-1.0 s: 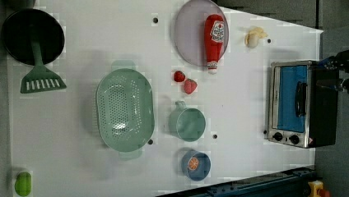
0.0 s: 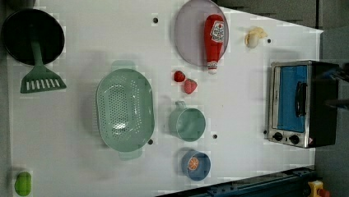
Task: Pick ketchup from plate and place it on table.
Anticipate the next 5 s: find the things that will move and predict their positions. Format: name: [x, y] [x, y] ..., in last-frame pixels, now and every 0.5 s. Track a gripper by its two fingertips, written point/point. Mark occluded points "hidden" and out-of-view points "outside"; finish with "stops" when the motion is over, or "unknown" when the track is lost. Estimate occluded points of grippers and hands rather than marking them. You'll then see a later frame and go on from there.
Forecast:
red ketchup bottle: [214, 41] [214, 41] [214, 41] [214, 41] [214, 41] [216, 40] [217, 36] [222, 37] [259, 47] [297, 57] [273, 83]
black robot gripper: [316, 77]/[324, 103] [264, 73]/[279, 91] [234, 61]/[251, 70] [218, 53]/[235, 60] [203, 48]/[221, 53] [201, 43]/[220, 46] [204, 39]/[221, 42] [210, 39]/[227, 42] [245, 48]/[265, 52] [280, 56]/[302, 62] [259, 83]/[279, 88]

